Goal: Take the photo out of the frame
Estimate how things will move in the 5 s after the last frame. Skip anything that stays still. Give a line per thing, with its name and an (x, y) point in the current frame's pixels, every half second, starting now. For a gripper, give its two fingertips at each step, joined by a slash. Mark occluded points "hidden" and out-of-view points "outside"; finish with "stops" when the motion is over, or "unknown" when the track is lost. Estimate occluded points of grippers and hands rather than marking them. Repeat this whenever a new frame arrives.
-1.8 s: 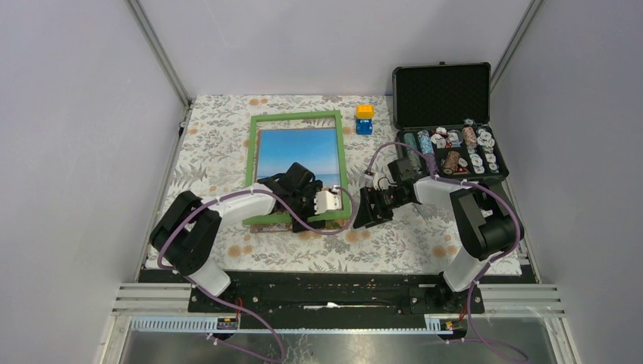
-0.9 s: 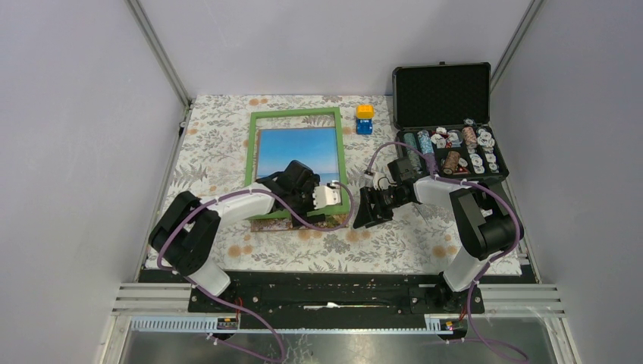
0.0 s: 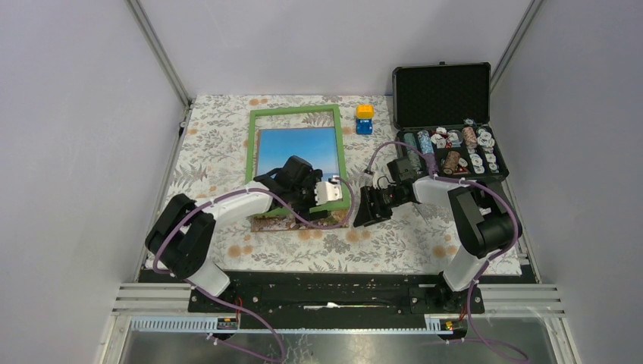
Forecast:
robot's left gripper: (311, 190)/(314, 217) (313, 198)/(314, 225) (313, 191)/(316, 218) (312, 190)/(316, 216) (316, 199)/(318, 227) (321, 213)/(322, 239) (321, 215)/(323, 237) (324, 212)/(326, 227) (325, 208)/(328, 228) (328, 212)/(331, 229) (328, 216)/(330, 226)

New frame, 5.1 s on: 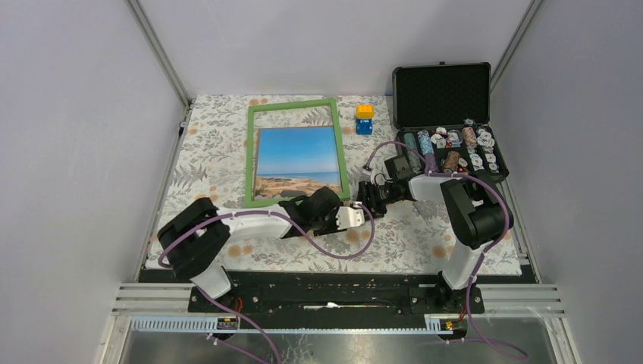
robot's left gripper: (328, 215)/(330, 226) (331, 209)/(334, 225) (335, 210)/(338, 230) (338, 212)/(340, 225) (338, 213)/(340, 223) (340, 209)/(342, 217) (340, 208)/(342, 217) (340, 207)/(341, 216) (338, 200)/(342, 219) (334, 203)/(337, 218) (330, 205)/(333, 216)

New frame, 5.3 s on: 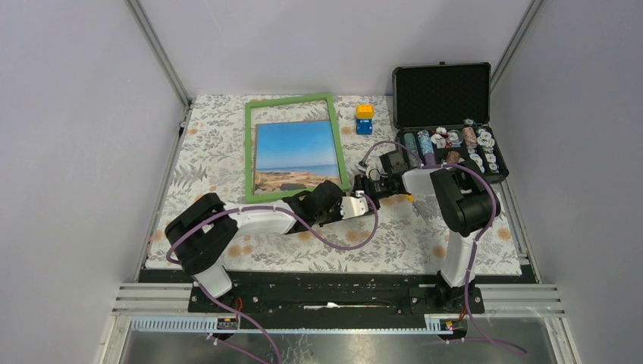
beach photo: (296, 170) (296, 169) (296, 169) (296, 169) (296, 169) (296, 170) (296, 173) (295, 181) (293, 182) (285, 147) (263, 95)
robot's left gripper: (331, 205)/(333, 212) (331, 205)/(333, 212) (331, 205)/(333, 212) (328, 201)/(333, 217) (326, 196)/(332, 212) (321, 199)/(325, 210) (319, 207)/(319, 207) (312, 215)/(312, 215) (300, 194)/(300, 194) (252, 107)/(252, 107) (257, 52)/(257, 52)
robot's right gripper: (342, 212)/(349, 215) (338, 203)/(345, 207) (340, 206)/(344, 209) (342, 208)/(342, 208) (341, 206)/(341, 206) (341, 203)/(341, 203) (339, 199)/(346, 205) (347, 203)/(360, 211) (353, 202)/(367, 207) (358, 196)/(372, 199) (360, 192)/(374, 195)

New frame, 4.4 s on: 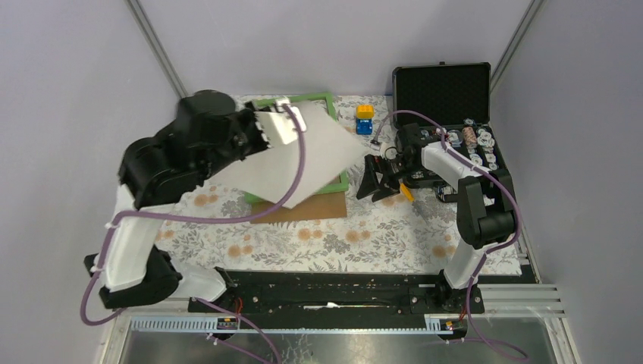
green picture frame: (294, 146) (294, 146) (294, 146) (294, 146) (294, 146) (294, 146) (294, 146) (294, 146) (294, 146) (295, 154) (295, 163)
beach photo: (288, 154) (266, 102) (267, 74) (274, 125) (276, 142) (282, 141) (288, 140) (292, 142) (292, 143) (293, 151) (293, 159)
robot's left gripper: (263, 120)/(263, 120) (253, 52)/(253, 52) (265, 35)/(265, 35) (294, 141)/(294, 141) (301, 162)/(301, 162) (305, 164)/(305, 164) (311, 165)/(311, 165) (314, 166)/(319, 178) (309, 165)/(316, 180) (306, 190)/(311, 203) (307, 212)/(308, 223)
robot's right gripper: (357, 197)/(371, 200) (360, 192)/(374, 195) (362, 189)/(377, 192) stops

